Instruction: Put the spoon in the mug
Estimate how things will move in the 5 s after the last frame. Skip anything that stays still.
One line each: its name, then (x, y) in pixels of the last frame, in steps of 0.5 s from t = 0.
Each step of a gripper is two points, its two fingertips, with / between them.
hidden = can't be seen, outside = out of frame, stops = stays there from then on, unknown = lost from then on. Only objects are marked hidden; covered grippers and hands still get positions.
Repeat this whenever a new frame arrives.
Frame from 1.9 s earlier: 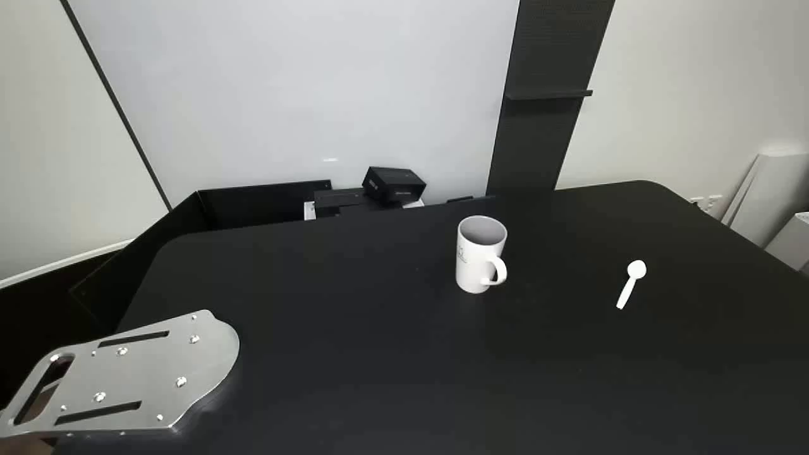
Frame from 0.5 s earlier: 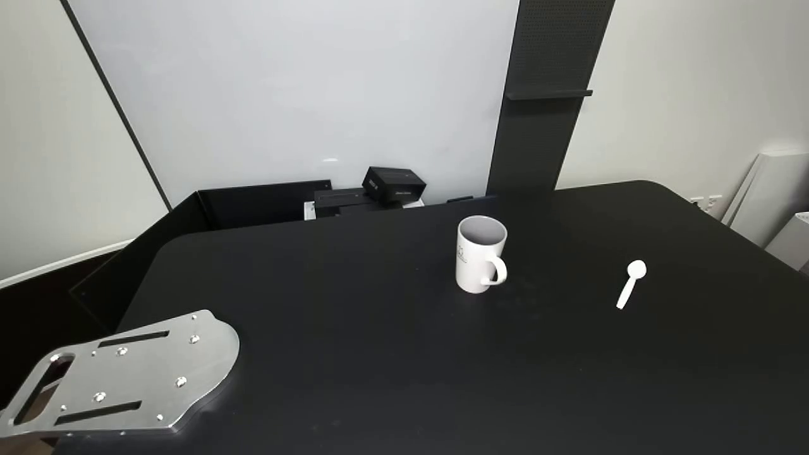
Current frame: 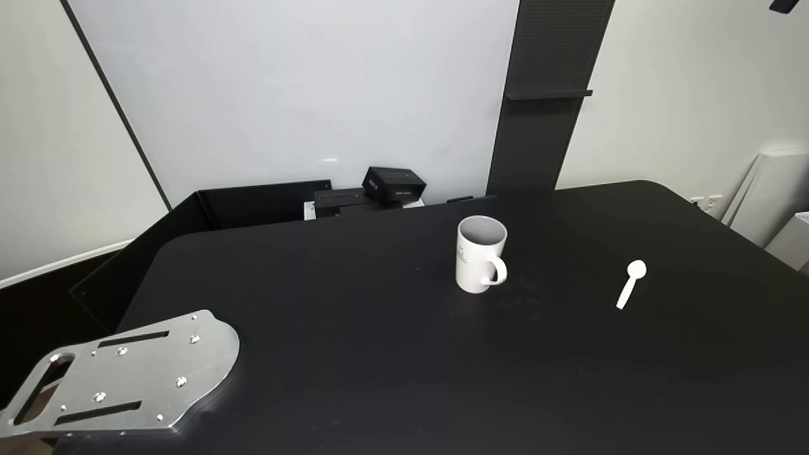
gripper: outside/(781, 11) outside/(757, 47) outside/(726, 98) (728, 146)/(656, 133) (703, 161)/(637, 147) (703, 161)/(637, 147) (705, 166)/(639, 152) (692, 187)/(632, 170) (675, 219)/(619, 200) (656, 245)/(602, 226) (656, 263)/(604, 243)

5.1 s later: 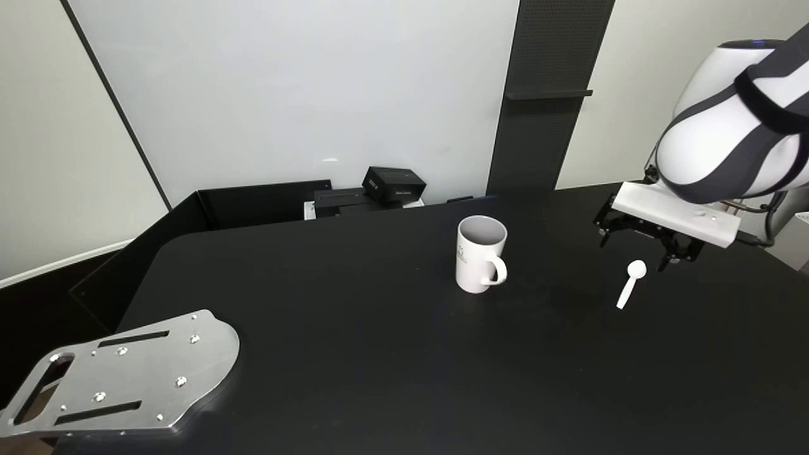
white plastic spoon: (631, 283) (631, 283) (631, 283) (631, 283) (631, 283) (630, 281) (629, 279) (629, 275) (614, 252) (585, 218) (548, 191)
gripper: (657, 266)/(605, 245) (658, 269)/(606, 248) (659, 275)/(607, 254) (655, 295)/(605, 271) (647, 306)/(599, 282) (631, 301)/(603, 286) (624, 293)/(617, 289) (624, 284)/(617, 280) (606, 255)/(600, 251) (575, 219)/(571, 215) (538, 183)/(535, 179)

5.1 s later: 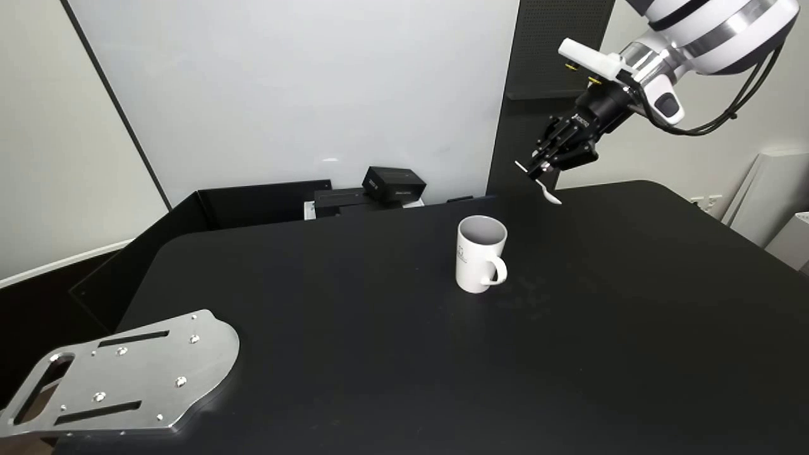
white plastic spoon: (538, 183) (512, 173) (491, 175) (484, 176) stops
gripper: (530, 178)/(527, 174) (504, 165)/(501, 161) (483, 166)/(480, 162) (477, 167)/(473, 163) stops

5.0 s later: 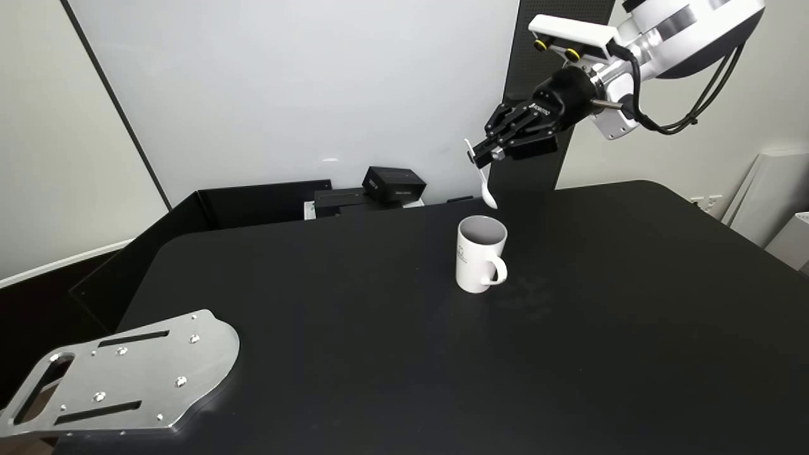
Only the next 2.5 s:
white plastic spoon: (482, 174) (480, 181) (475, 187) (471, 199) (468, 212) (474, 245)
gripper: (477, 165)/(472, 161) (477, 172)/(472, 168) (472, 179)/(468, 175) (468, 191)/(464, 186) (466, 205)/(462, 200) (463, 216)/(455, 206)

